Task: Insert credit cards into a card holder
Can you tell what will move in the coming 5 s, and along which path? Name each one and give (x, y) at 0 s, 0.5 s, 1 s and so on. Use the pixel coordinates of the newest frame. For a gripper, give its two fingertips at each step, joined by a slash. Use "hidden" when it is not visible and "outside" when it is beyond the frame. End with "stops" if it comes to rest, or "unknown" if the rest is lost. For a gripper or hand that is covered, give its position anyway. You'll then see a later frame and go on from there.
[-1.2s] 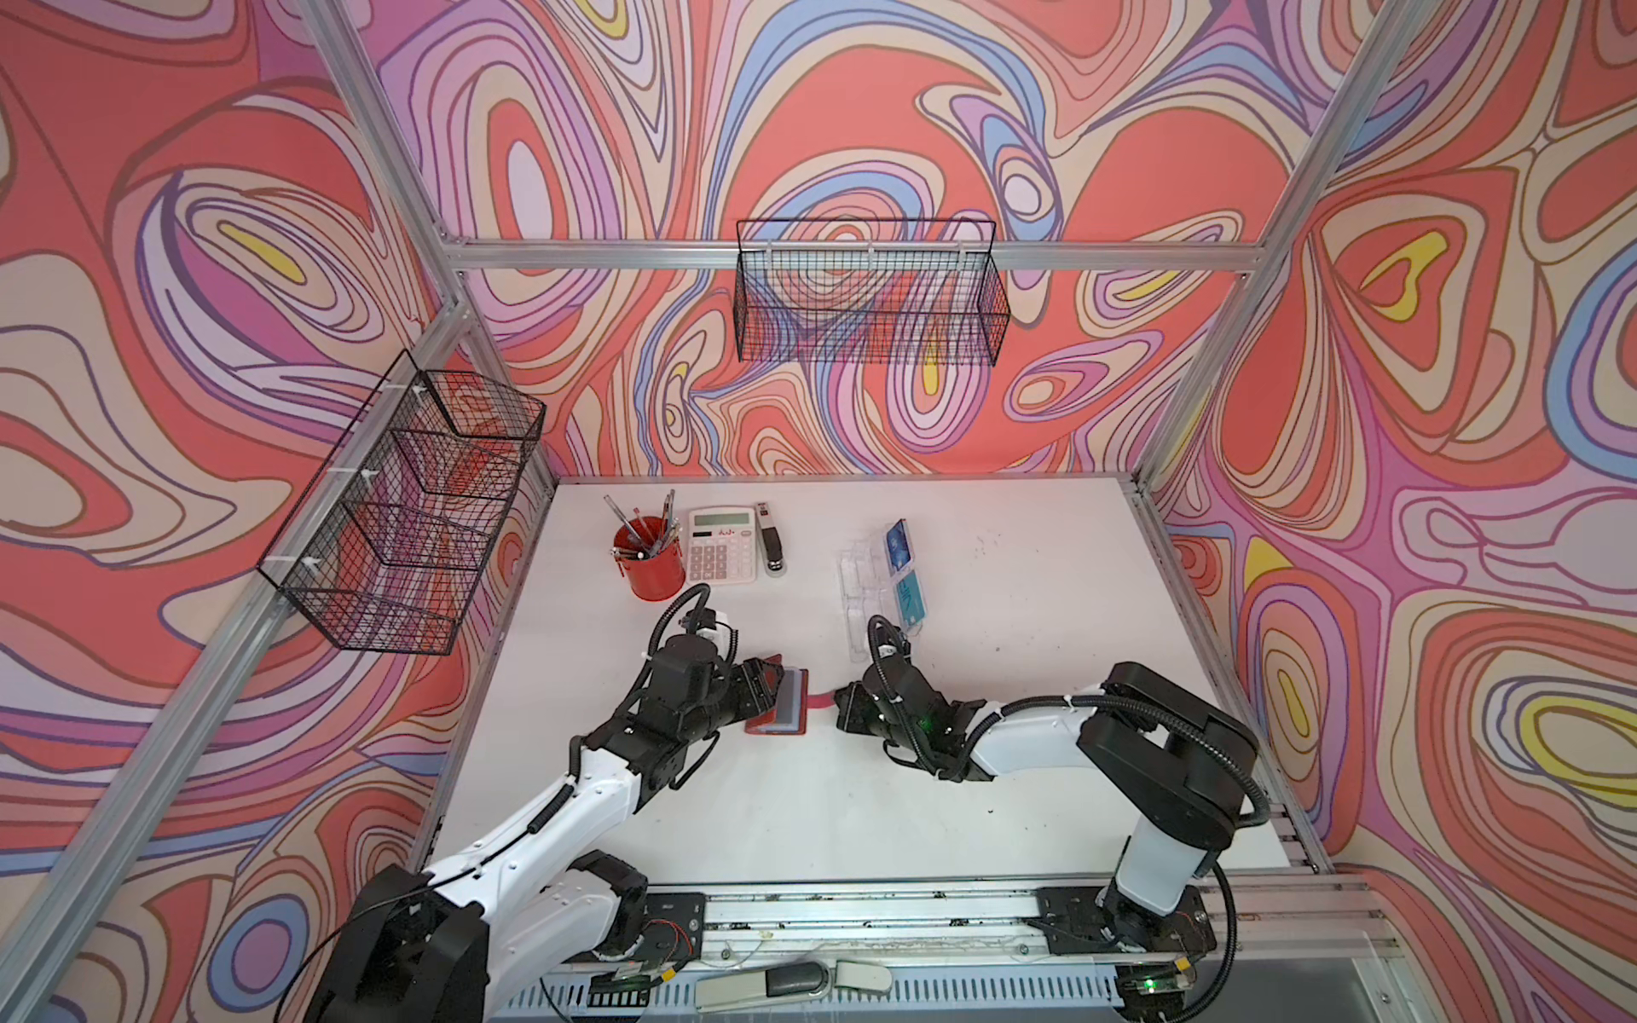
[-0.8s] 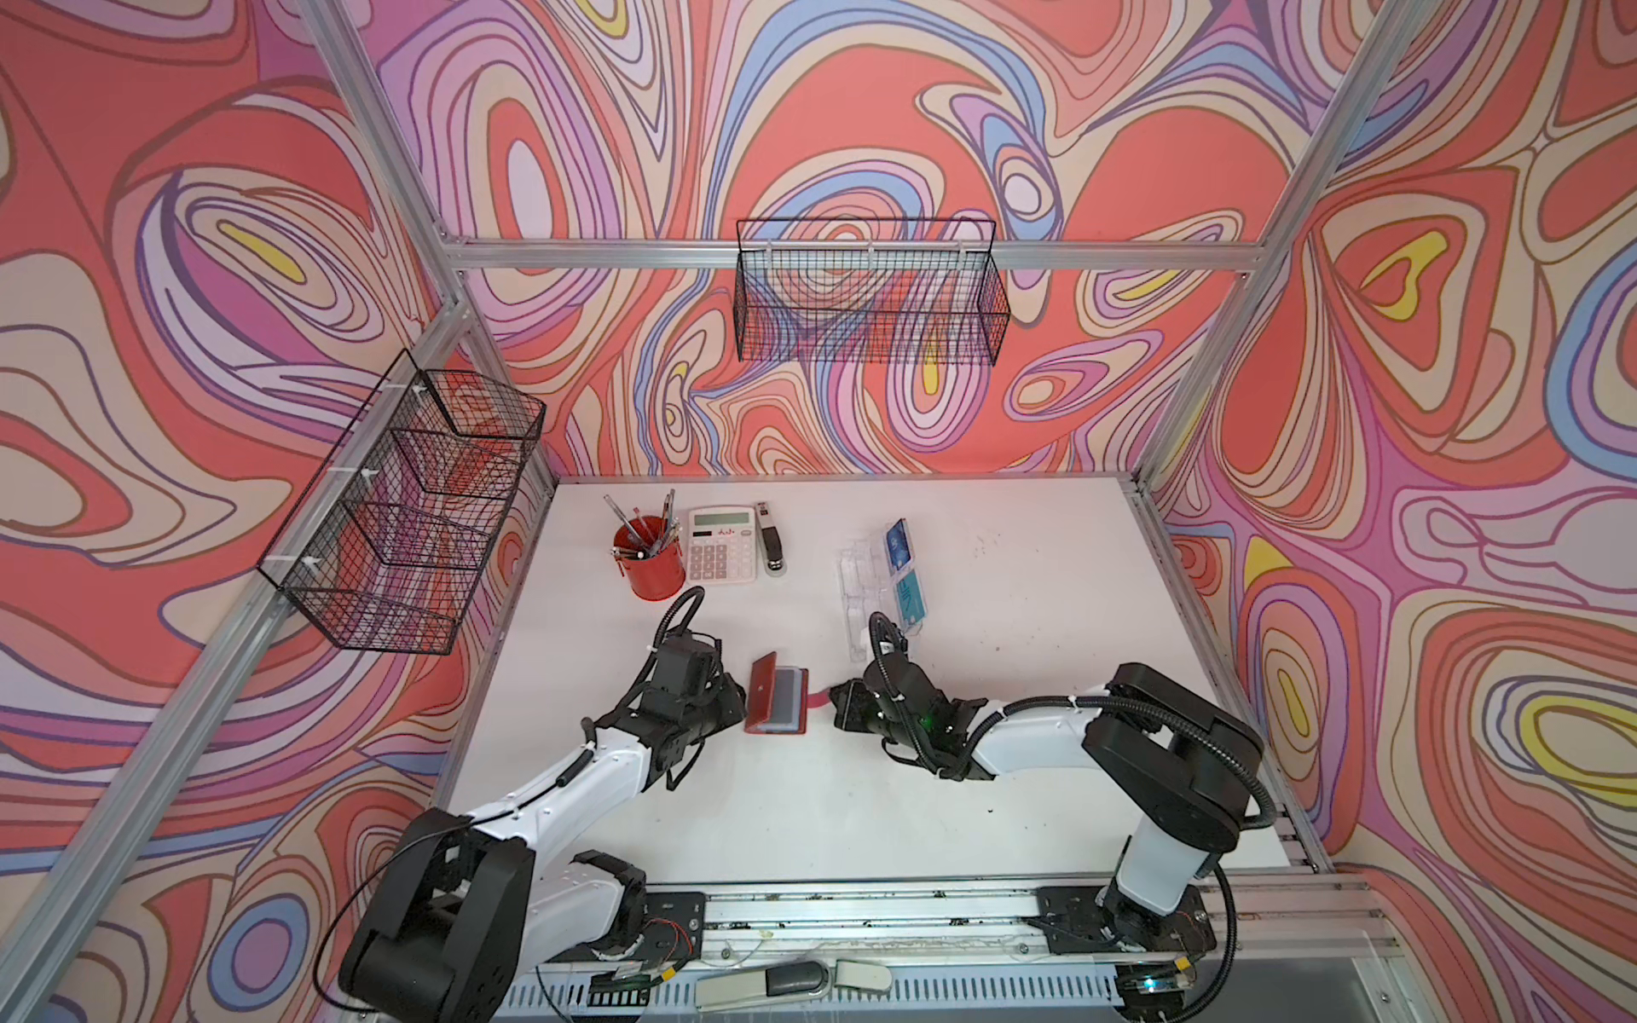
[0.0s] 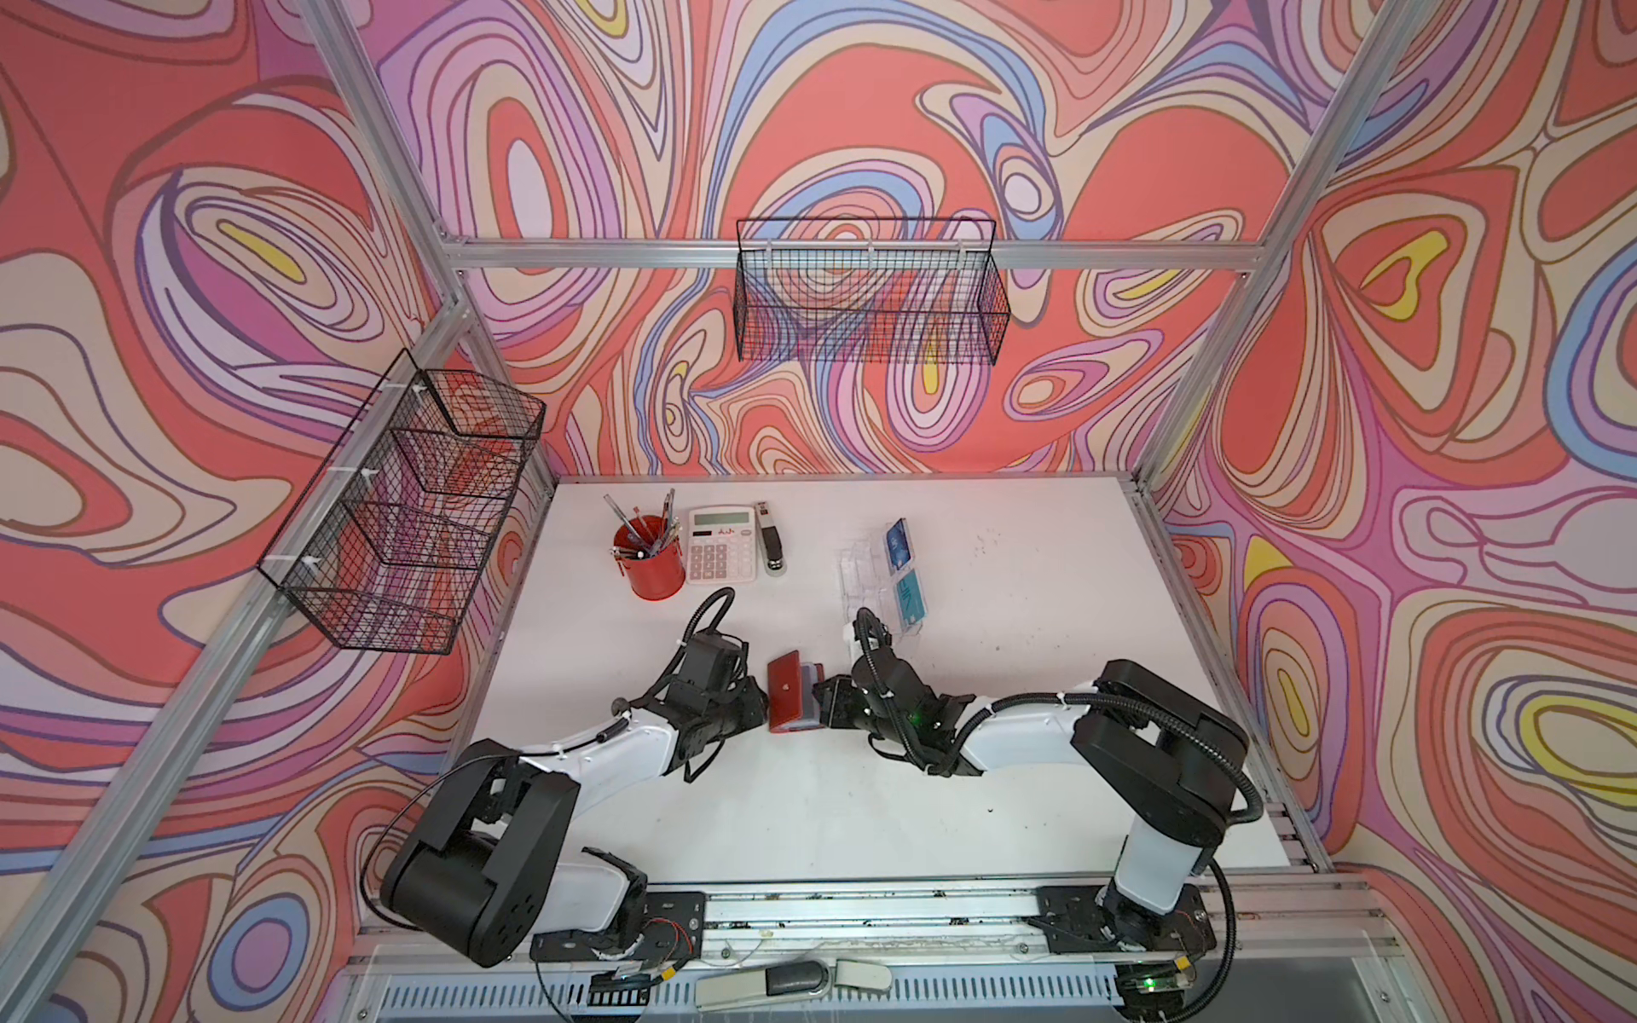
robot's left gripper: (750, 707)/(768, 700) (750, 703)/(772, 694) (757, 693)/(782, 685) (764, 692)/(788, 685) (765, 688)/(789, 682) (774, 682)/(798, 676) (775, 681)/(798, 676) (775, 681)/(798, 675) (769, 680)/(792, 675) (742, 696)/(763, 690) (744, 695)/(764, 689)
robot's right gripper: (814, 689)/(814, 689) (814, 689)/(814, 689) (817, 690)/(817, 690) (824, 686)/(824, 686) (821, 672)/(821, 672) (806, 687)/(806, 687) (804, 686)/(804, 686) (798, 683)/(798, 683) (793, 679)/(793, 679) (784, 675)/(784, 675) (777, 669)/(777, 669)

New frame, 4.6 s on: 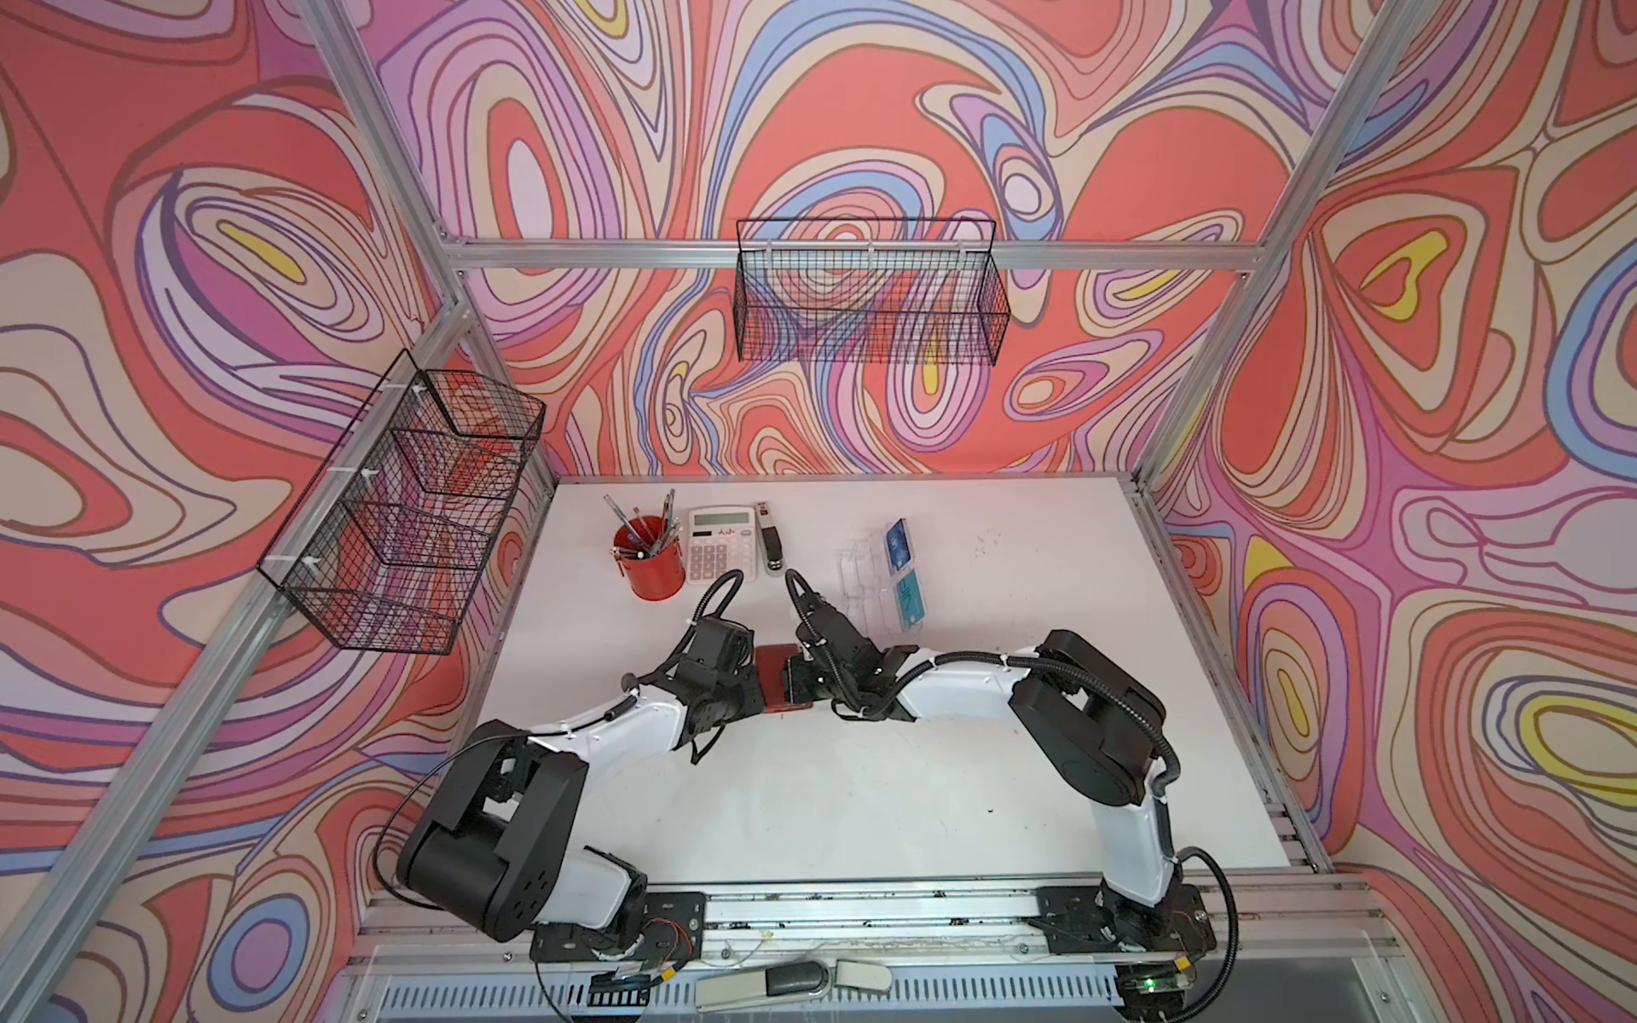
robot's left gripper: (741, 697)/(762, 690) (744, 695)/(764, 689) (717, 692)/(736, 684) (675, 696)/(697, 684) (655, 668)/(691, 650) (613, 669)/(649, 657) (609, 637)/(652, 630) (608, 628)/(671, 619) stops
robot's right gripper: (783, 675)/(783, 675) (774, 666)/(774, 666) (769, 660)/(769, 660) (770, 660)/(770, 660) (773, 633)/(801, 620) (1011, 533)/(1072, 552) (1047, 612)/(1110, 628) (1042, 588)/(1100, 598) stops

